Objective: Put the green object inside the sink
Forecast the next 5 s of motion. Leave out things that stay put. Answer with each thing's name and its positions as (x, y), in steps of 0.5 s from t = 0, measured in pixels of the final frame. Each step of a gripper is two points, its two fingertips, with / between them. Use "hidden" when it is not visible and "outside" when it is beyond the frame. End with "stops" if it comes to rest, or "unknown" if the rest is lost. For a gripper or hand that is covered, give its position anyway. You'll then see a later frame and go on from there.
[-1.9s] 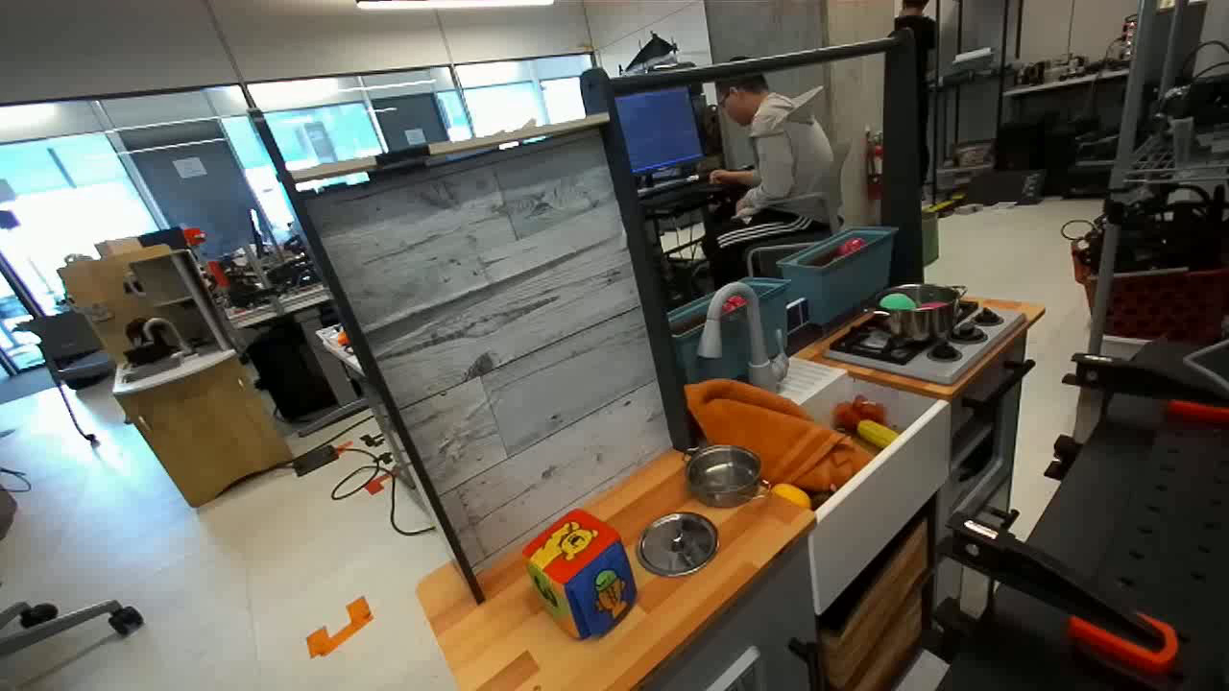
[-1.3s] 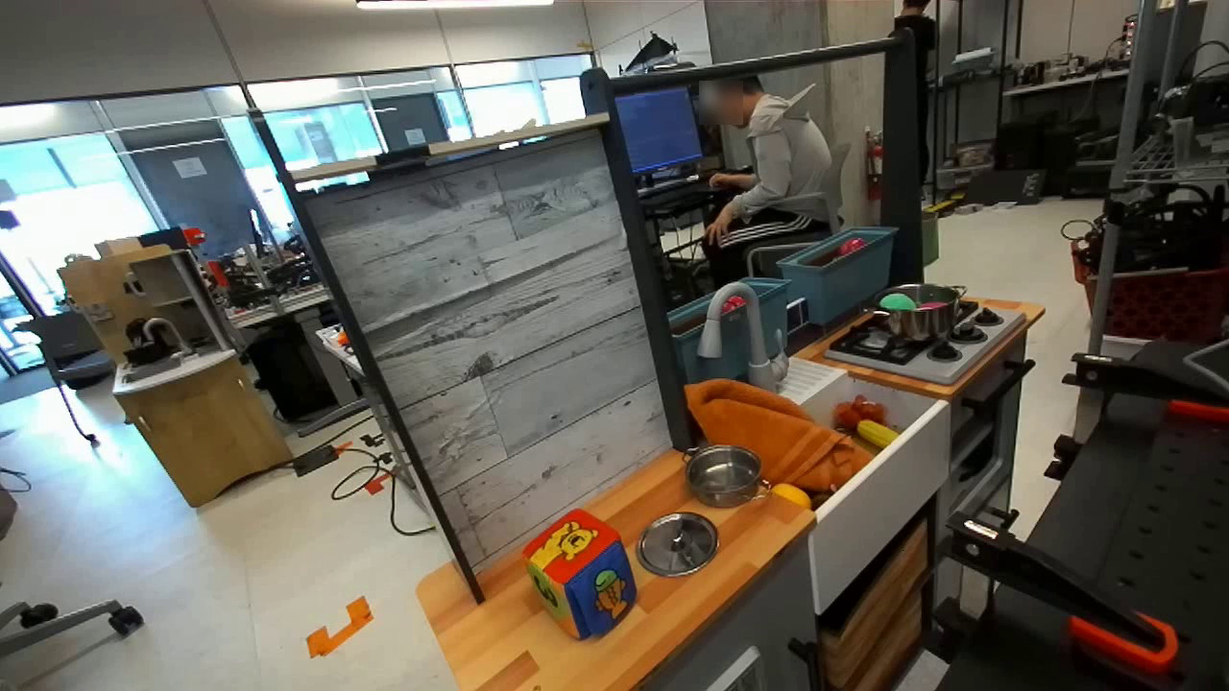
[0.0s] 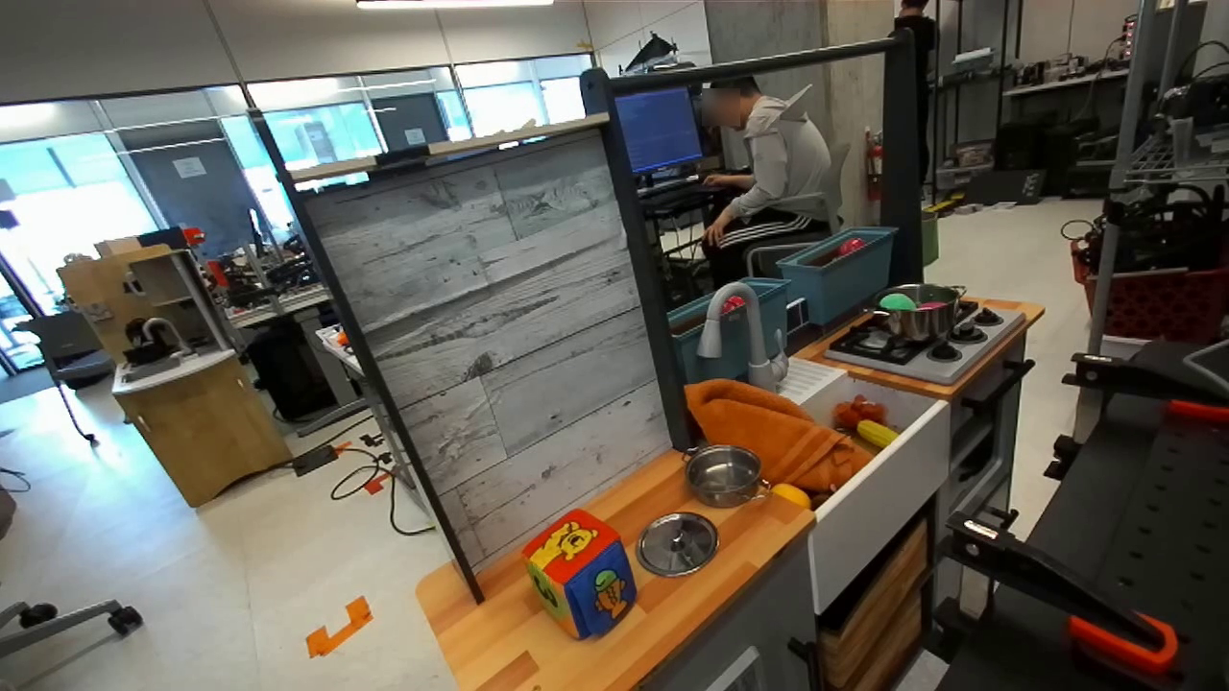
gripper: outside (976, 22)/(906, 11) (927, 81)/(858, 82) (921, 147)/(852, 153) (905, 186)/(833, 185) (897, 217)/(829, 207) (898, 253)/(836, 242) (901, 279)/(849, 267) (923, 291)/(878, 279) (921, 300)/(879, 289) (923, 310)/(882, 300)

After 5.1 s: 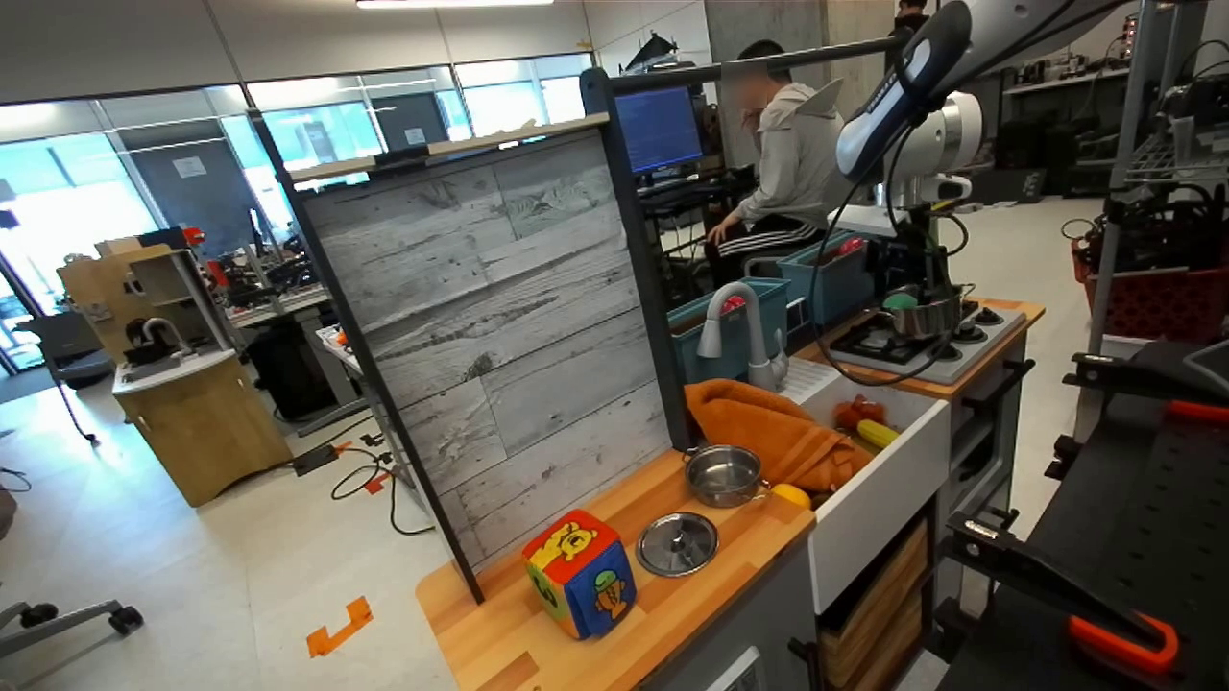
green plush toy: (899, 307) (901, 305) (901, 305) (901, 305) (901, 305) (899, 304) (888, 300) (870, 296) (833, 291) (799, 288) (809, 309)
gripper: (924, 309)/(883, 298) (925, 294)/(885, 283) (928, 305)/(886, 299) (928, 297)/(886, 292) (938, 295)/(896, 290) (933, 306)/(894, 297) (905, 313)/(878, 302) (882, 310)/(873, 306) (829, 295)/(823, 292) (801, 286)/(794, 284) (815, 310)/(805, 309)

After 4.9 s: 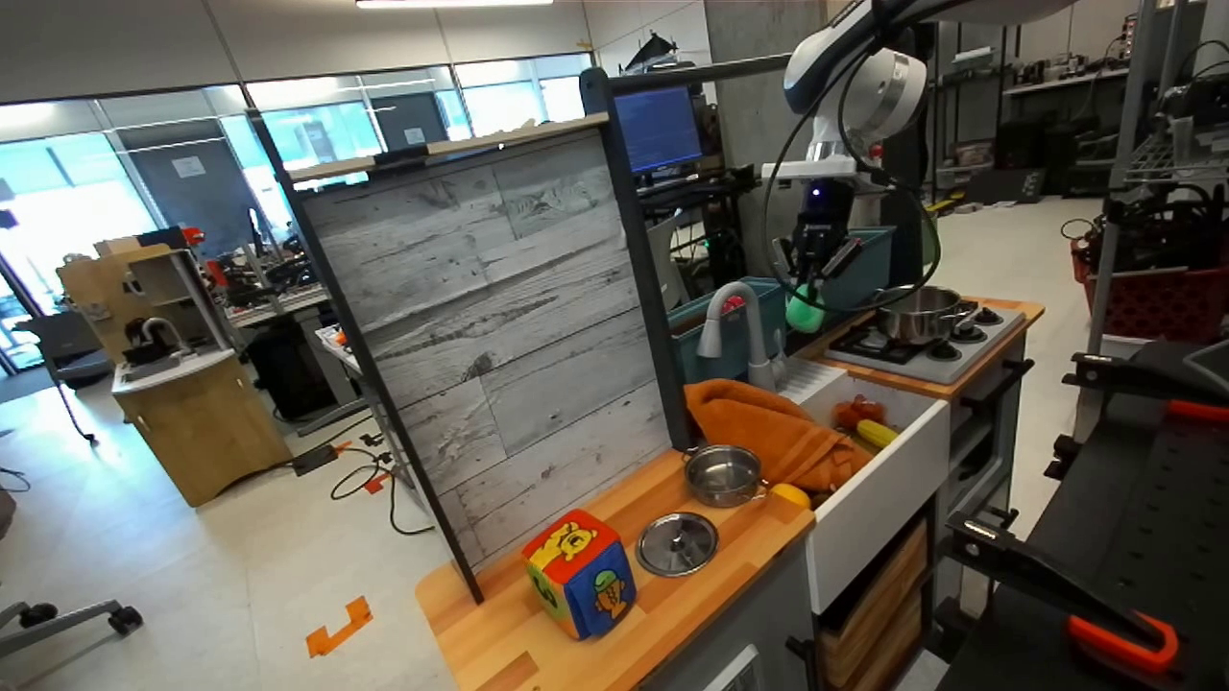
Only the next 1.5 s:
green plush toy: (805, 309) (839, 311) (853, 301) (827, 407)
gripper: (810, 307)/(801, 306) (843, 311)/(833, 312) (857, 297)/(844, 300) (863, 290)/(821, 299)

